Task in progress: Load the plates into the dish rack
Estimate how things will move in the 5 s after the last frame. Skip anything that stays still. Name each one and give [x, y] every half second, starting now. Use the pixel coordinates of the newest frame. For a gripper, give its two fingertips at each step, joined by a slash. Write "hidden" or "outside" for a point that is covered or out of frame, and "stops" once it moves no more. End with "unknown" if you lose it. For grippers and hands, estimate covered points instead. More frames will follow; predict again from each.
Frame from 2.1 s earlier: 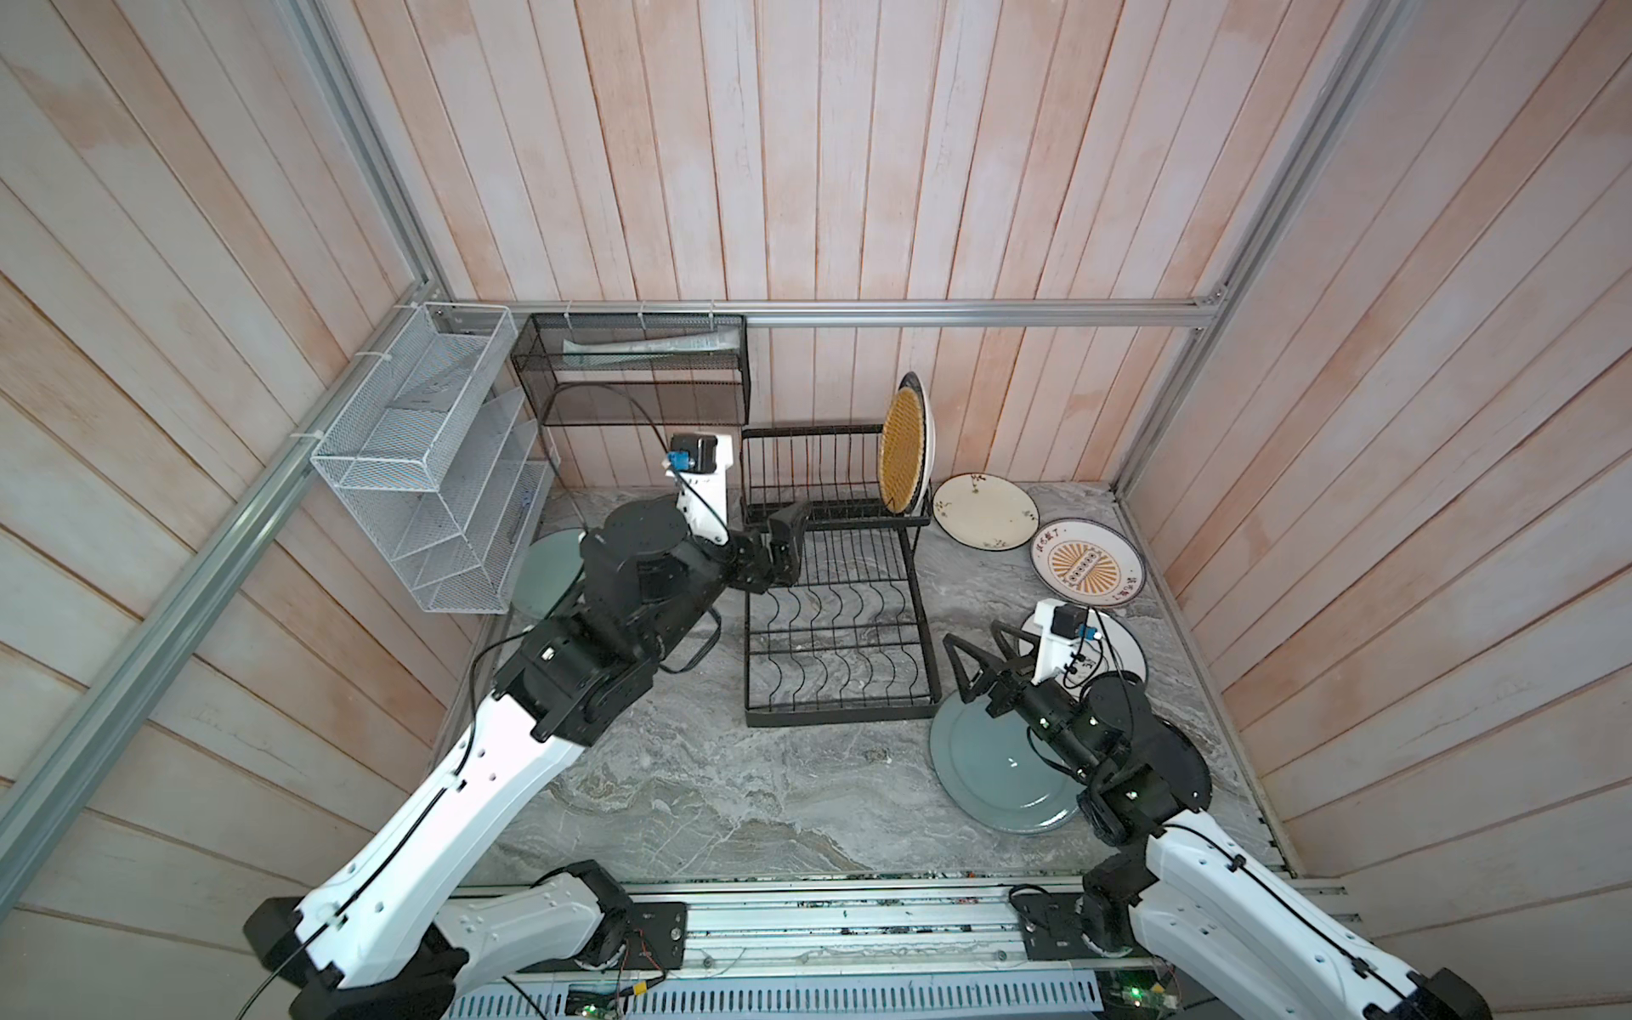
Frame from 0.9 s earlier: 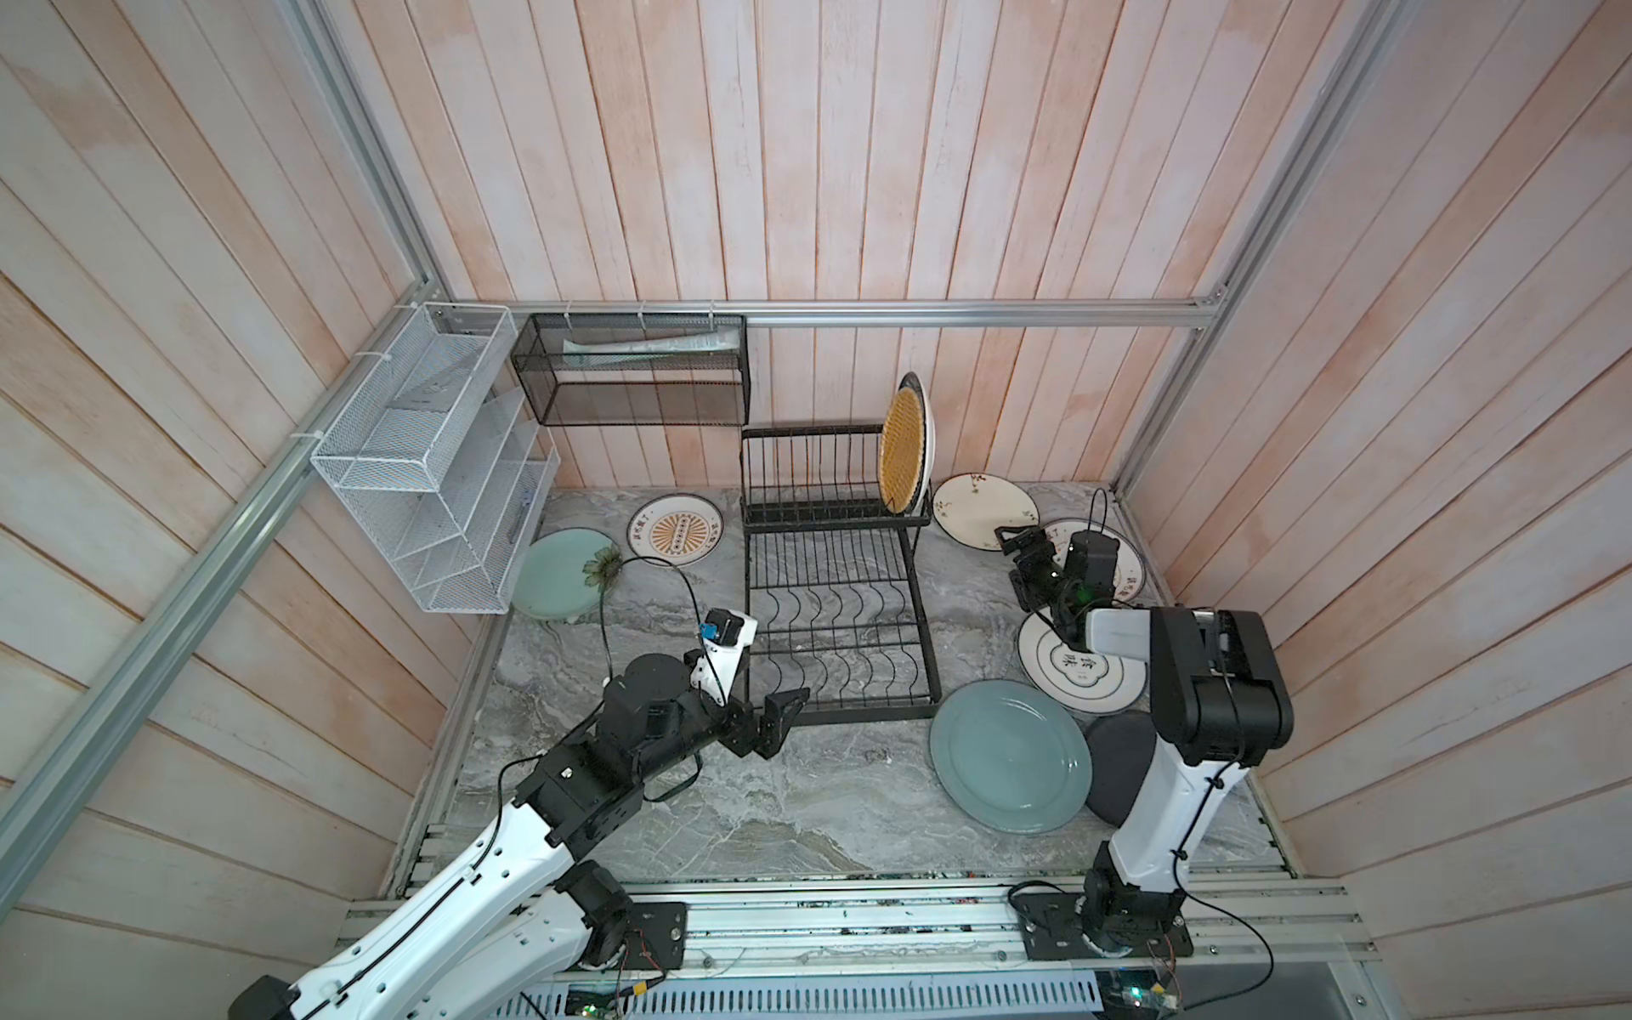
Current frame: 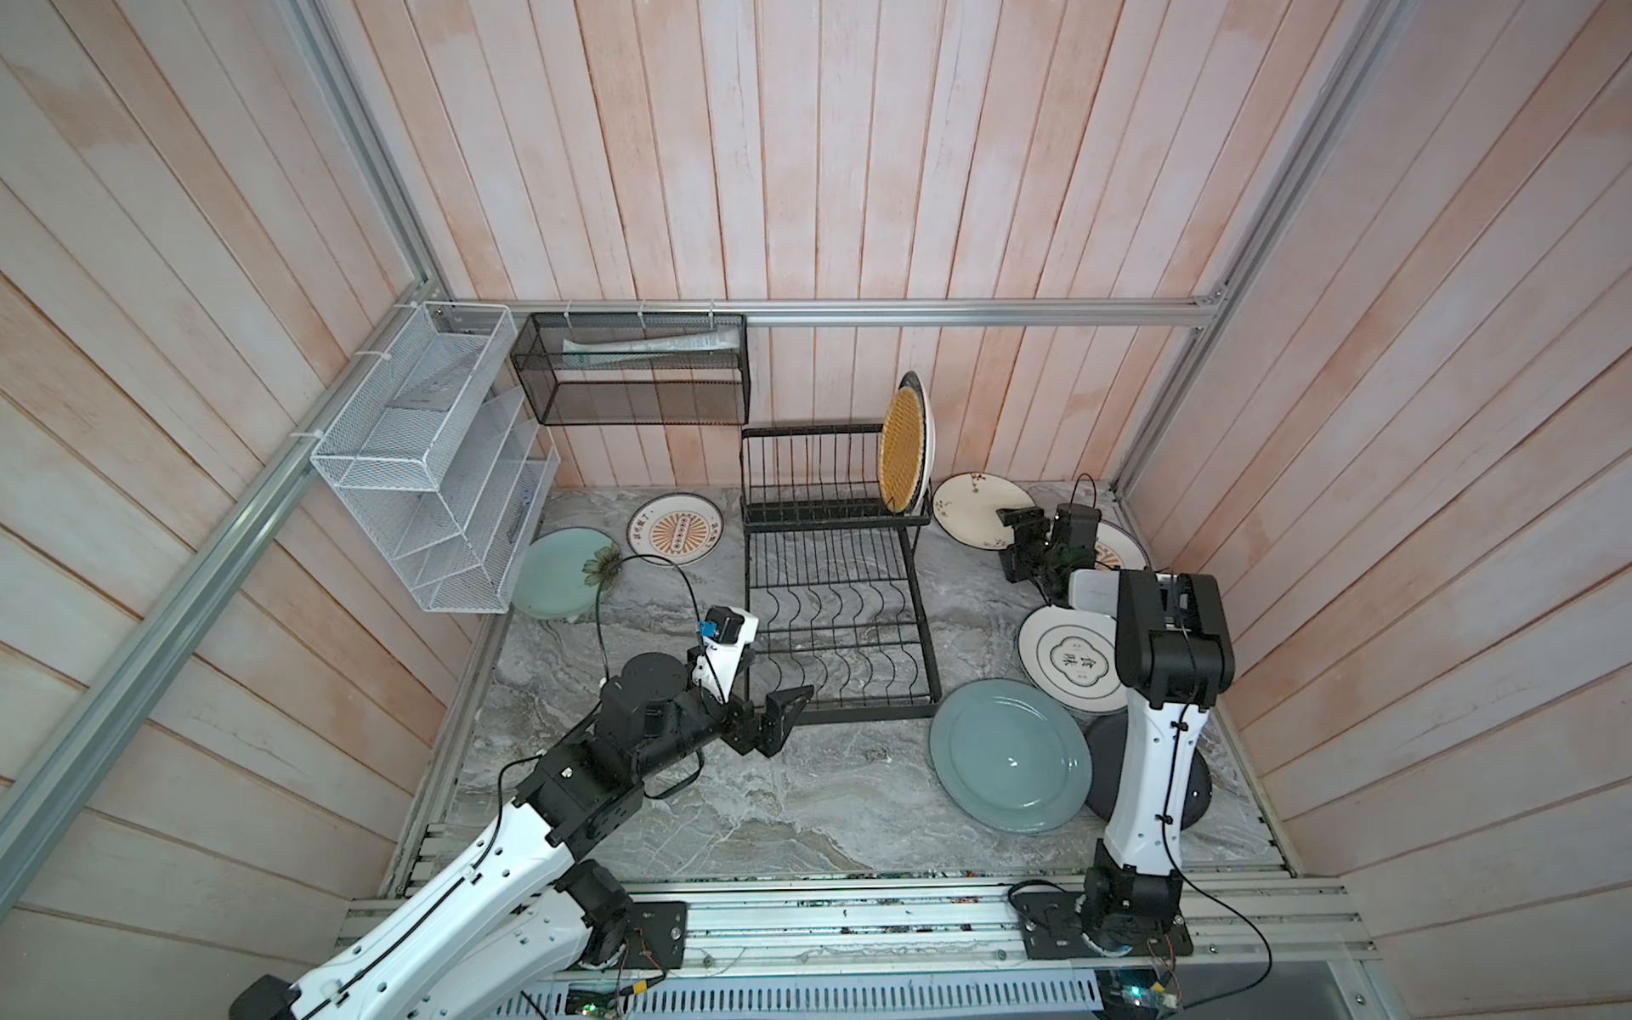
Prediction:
cream floral plate: [984, 510] [979, 502] [975, 501] [972, 500] [974, 497] [977, 502] [1000, 500] [1035, 506] [1033, 603] [1012, 649] [988, 655]
robot's left gripper: [756, 655]/[811, 691] [754, 654]/[810, 689] [751, 651]/[806, 683] [748, 649]/[805, 680] [744, 646]/[800, 675] [730, 638]/[787, 663] [726, 636]/[784, 660] [730, 641]/[784, 672] [754, 644]/[800, 687] [880, 702]/[922, 767] [952, 680]/[966, 731]
robot's right gripper: [1002, 510]/[1003, 546] [1002, 497]/[999, 533] [999, 493]/[993, 525] [988, 484]/[982, 514] [981, 498]/[979, 508] [983, 514]/[982, 519] [1004, 528]/[1003, 533] [1047, 522]/[1046, 527] [1051, 621]/[1051, 626] [1027, 664]/[1028, 669] [1004, 670]/[1005, 674]

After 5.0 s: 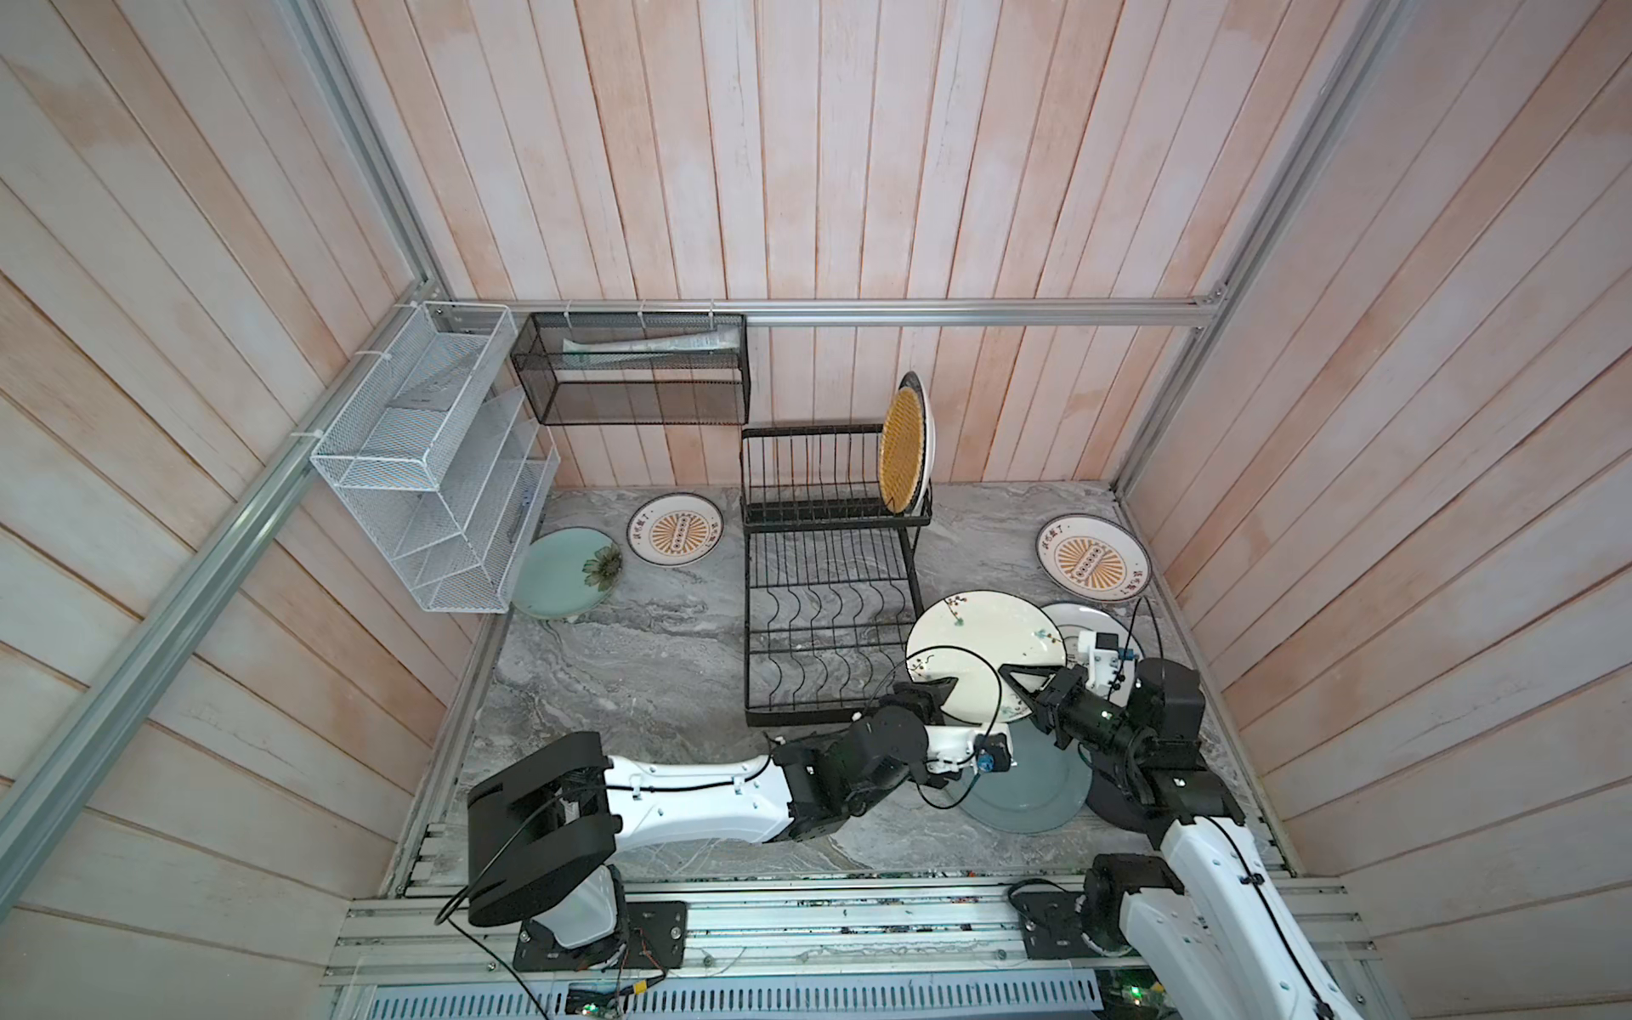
cream floral plate: [987, 655] [982, 653] [978, 655] [954, 664] [927, 686] [918, 680] [919, 546] [895, 418] [882, 426] [882, 436] [882, 442]
robot's left gripper: [954, 680]/[966, 729] [967, 686]/[970, 717] [975, 684]/[975, 693] [952, 698]/[953, 706] [926, 712]/[928, 721] [888, 742]/[892, 753] [905, 565]/[916, 574] [894, 426]/[905, 427] [891, 417]/[900, 418] [894, 412]/[902, 412] [889, 425]/[898, 425]
robot's right gripper: [1003, 669]/[1004, 674] [999, 666]/[1000, 671] [1001, 665]/[1002, 670] [997, 637]/[1001, 665] [1004, 593]/[1017, 624] [1009, 587]/[1030, 606] [967, 641]/[989, 634] [945, 659]/[970, 644] [941, 672]/[963, 645] stops

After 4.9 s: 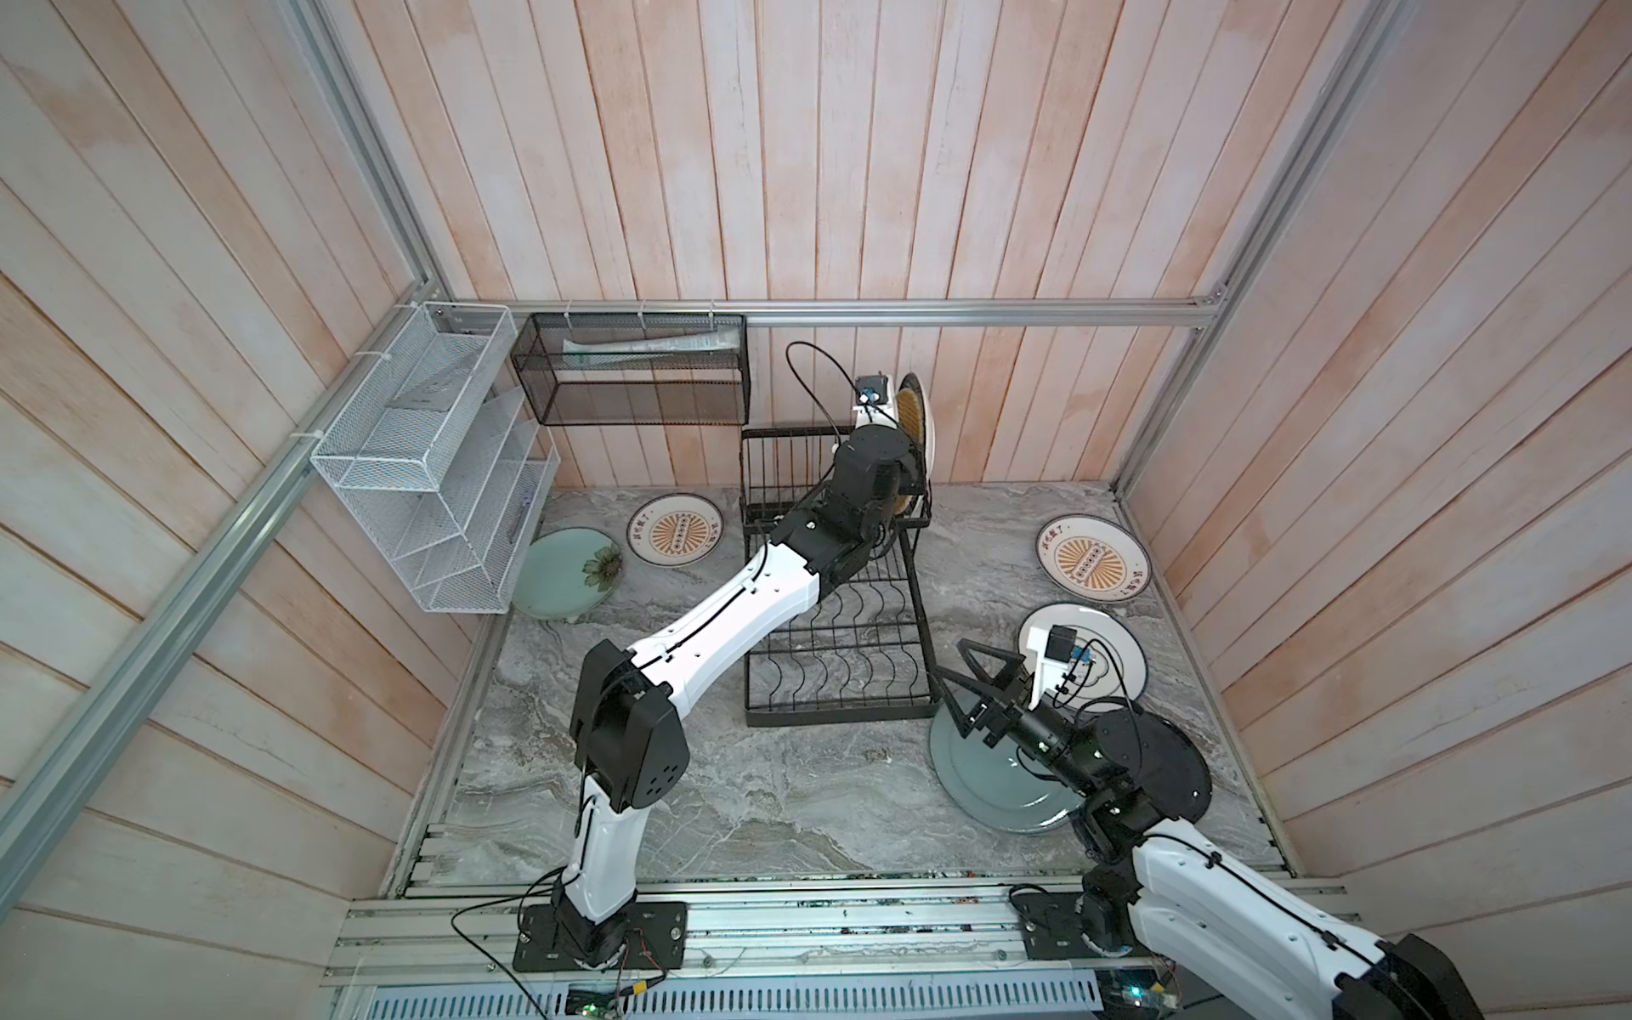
robot's left gripper: [891, 424]/[899, 424] [888, 426]/[897, 426] [890, 423]/[898, 423] [884, 413]/[905, 413] [874, 388]/[898, 388] [768, 402]/[852, 425] [770, 625]/[819, 687] [791, 645]/[838, 691] stops
robot's right gripper: [937, 672]/[959, 646] [936, 672]/[958, 646] [936, 672]/[958, 647] [934, 671]/[957, 648] [934, 671]/[957, 647] [934, 668]/[961, 647] [940, 657]/[975, 643] [1026, 573]/[1069, 596] [1123, 575]/[1146, 623] [1144, 583]/[1154, 620] [1128, 566]/[1137, 595]

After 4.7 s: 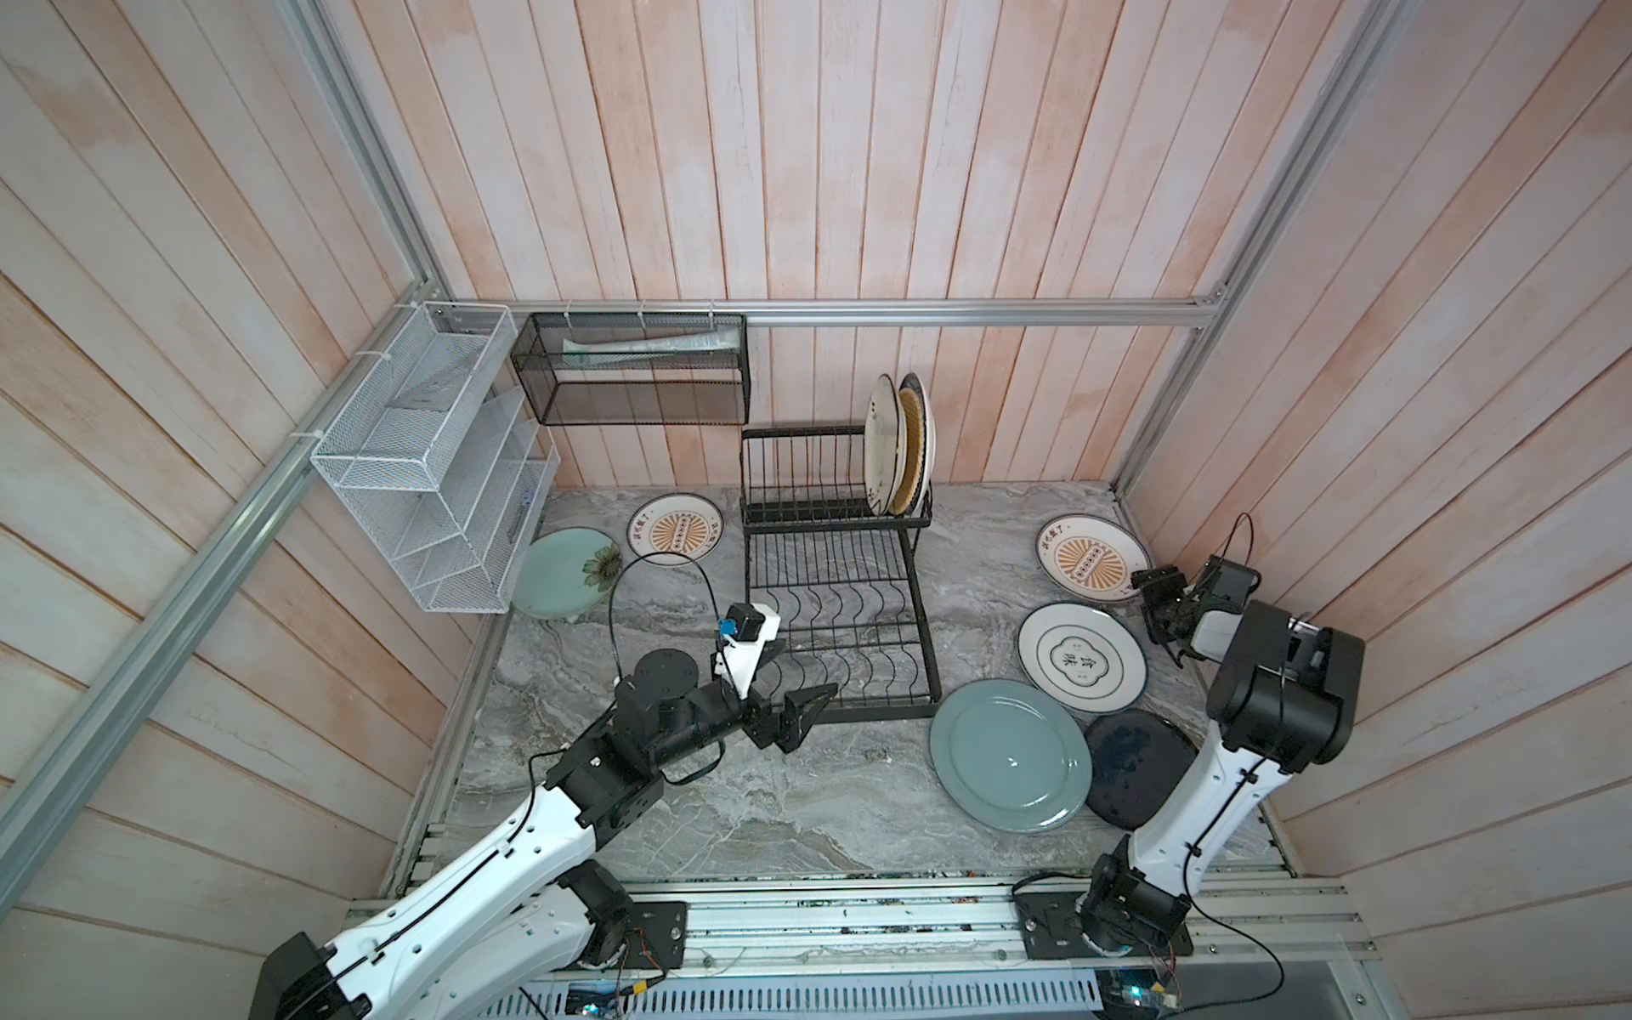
white plate with orange sunburst: [1091, 558] [1084, 555] [1078, 551] [1076, 525] [1061, 522] [1006, 597] [959, 631] [947, 635] [962, 626] stops
robot's left gripper: [787, 645]/[836, 688] [787, 645]/[836, 688] [786, 645]/[835, 688] [781, 642]/[832, 686] [776, 639]/[828, 685] [783, 643]/[832, 693] [809, 653]/[858, 704] [894, 662]/[934, 733] [959, 663]/[970, 720] [975, 659]/[979, 687] [983, 664]/[985, 672]
robot's right gripper: [1139, 572]/[1149, 607] [1119, 566]/[1125, 585] [1106, 578]/[1107, 579] [1112, 548]/[1112, 549] [1088, 575]/[1088, 575] [1056, 639]/[1057, 639] [993, 668]/[993, 668] [996, 659]/[997, 660] [1016, 651]/[1016, 651] stops

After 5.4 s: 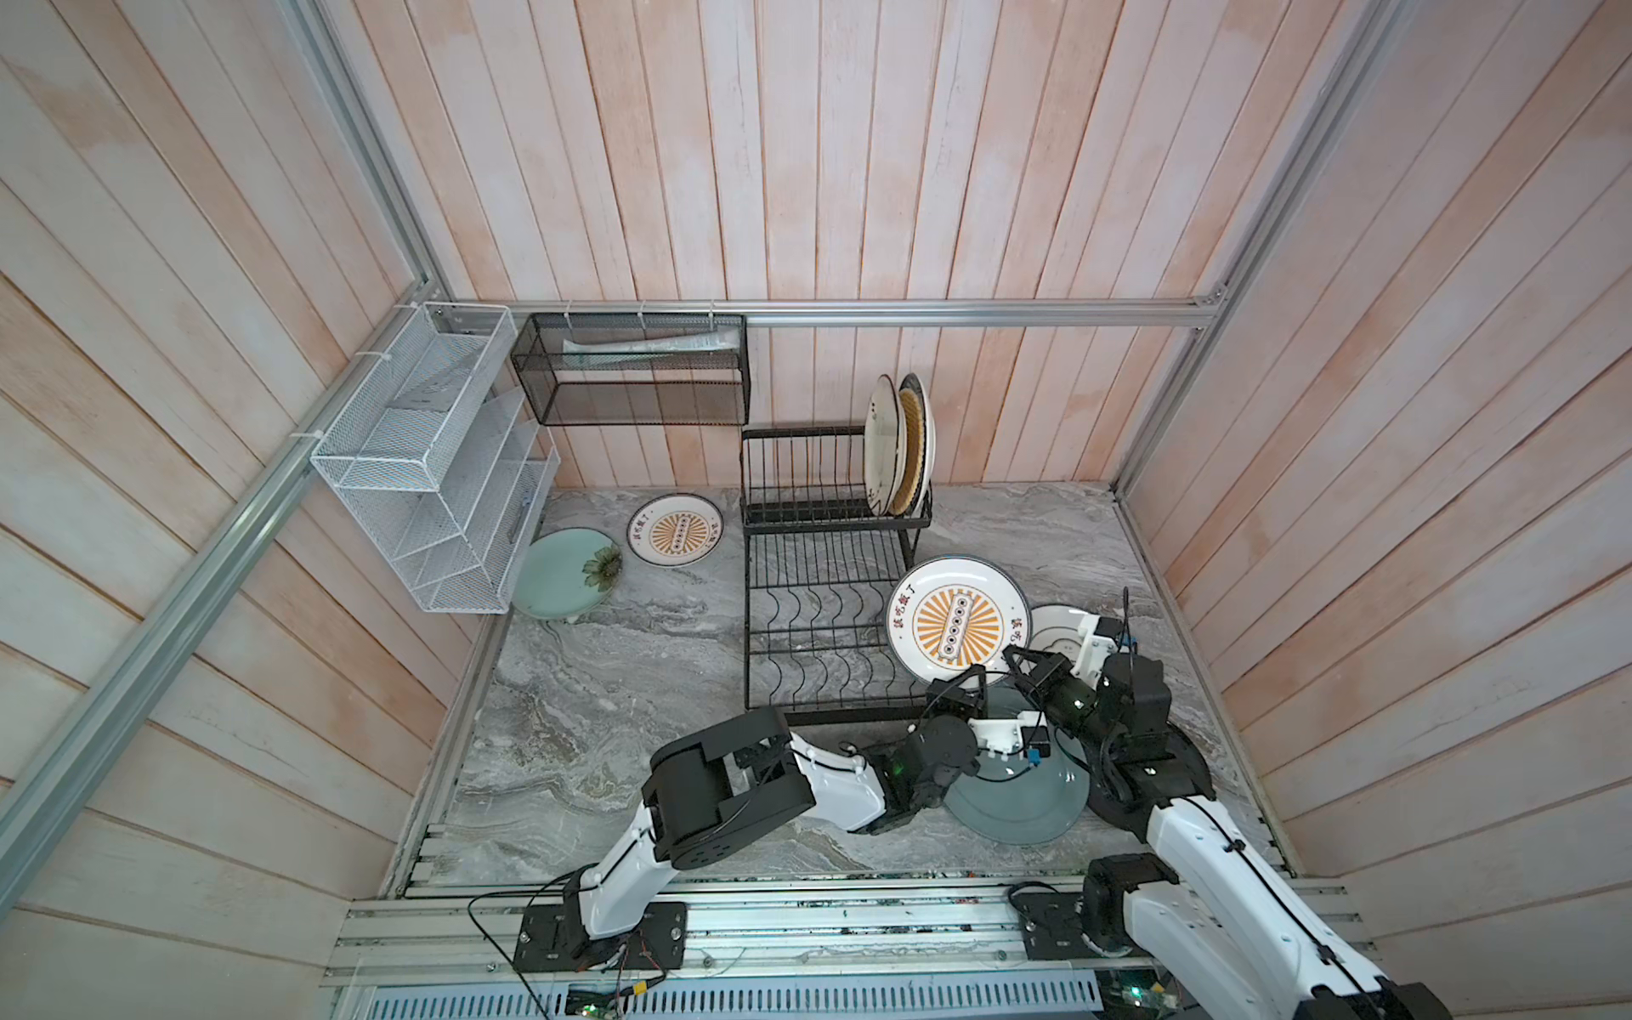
white plate with orange sunburst: [959, 622] [930, 615] [908, 639] [916, 656] [866, 480] [844, 408] [855, 417] [862, 431] [865, 439] stops
robot's left gripper: [980, 665]/[980, 668] [958, 657]/[958, 660] [935, 680]/[936, 683] [931, 704]/[933, 709] [871, 532]/[876, 536] [848, 402]/[852, 402] [863, 400]/[867, 399] [870, 406]/[874, 405] [872, 419]/[876, 419] stops
robot's right gripper: [1010, 648]/[1010, 649] [991, 632]/[1015, 655] [989, 651]/[1009, 650] [985, 660]/[1002, 649] [968, 673]/[984, 656] [936, 690]/[955, 670] stops

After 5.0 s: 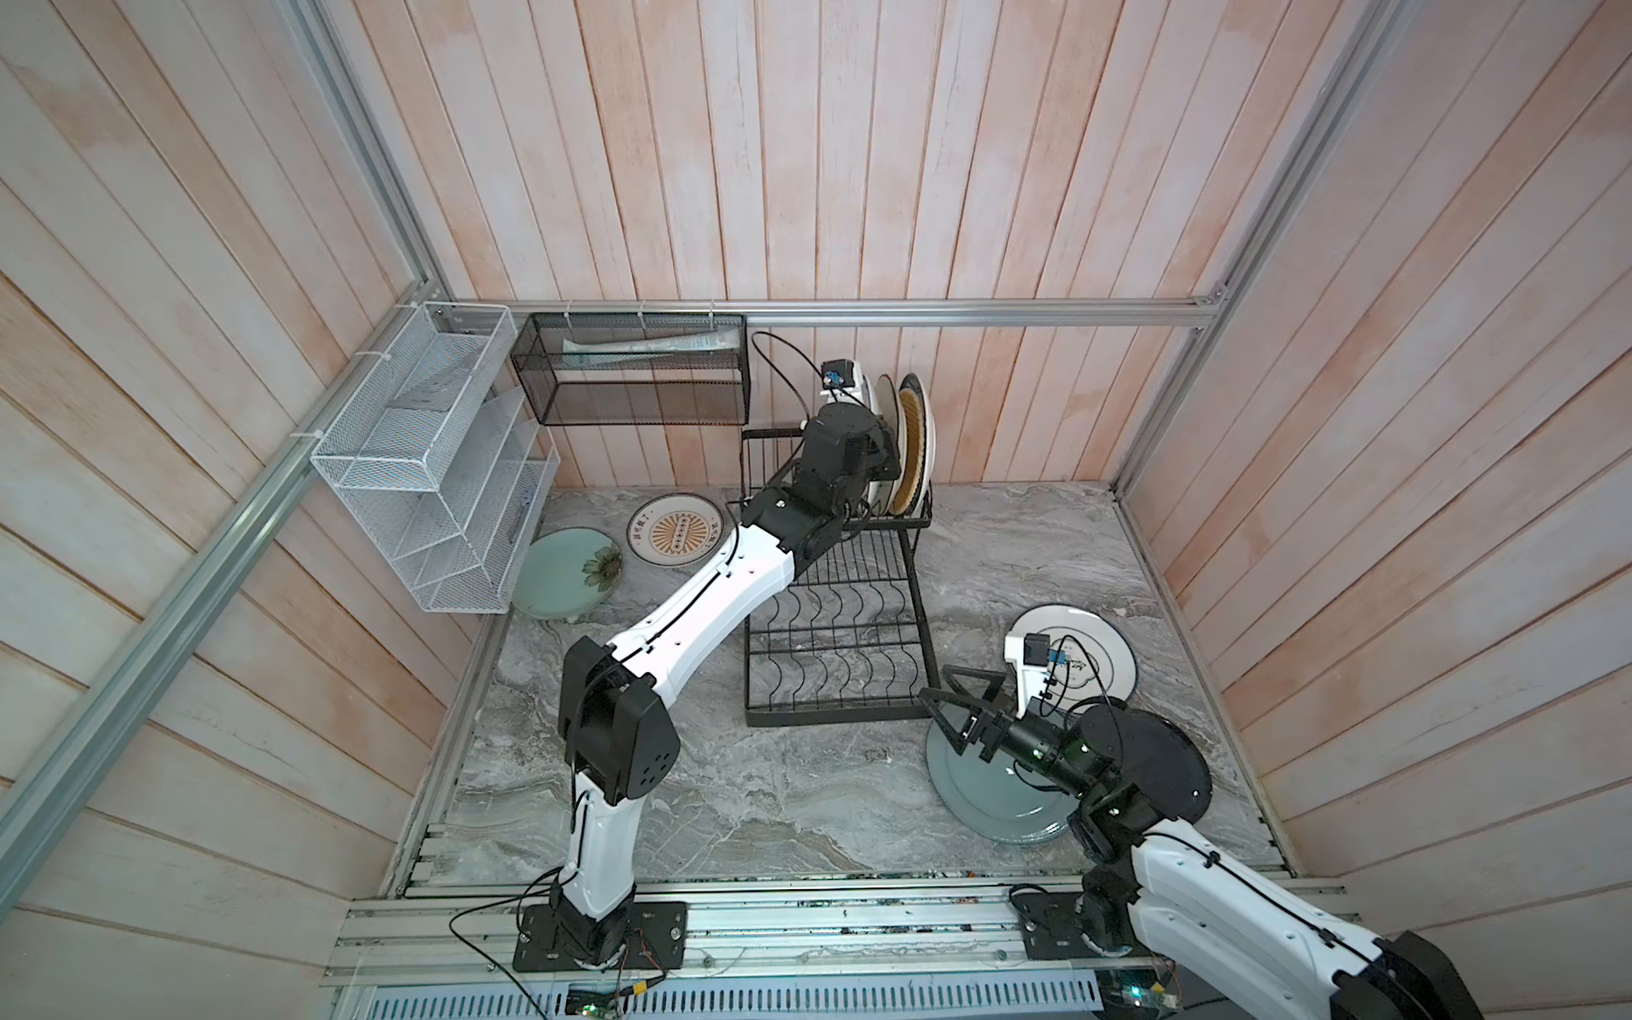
black plate: [1145, 770] [1145, 770] [1145, 770] [1145, 770] [1145, 770] [1145, 770] [1145, 770] [1145, 770] [1156, 758] [1175, 734] [1170, 719]
robot's left gripper: [869, 420]/[881, 419] [868, 404]/[883, 403] [860, 396]/[878, 395] [819, 391]/[849, 391] [770, 533]/[832, 579] [717, 664]/[775, 696] [694, 681]/[754, 704] stops
robot's right gripper: [924, 694]/[942, 671] [924, 694]/[942, 671] [923, 694]/[941, 671] [921, 693]/[940, 672] [923, 689]/[945, 668] [935, 674]/[964, 660] [1046, 606]/[1086, 637] [1141, 643]/[1167, 697] [1124, 650]/[1149, 700] [1098, 633]/[1120, 676] [1098, 636]/[1120, 679]

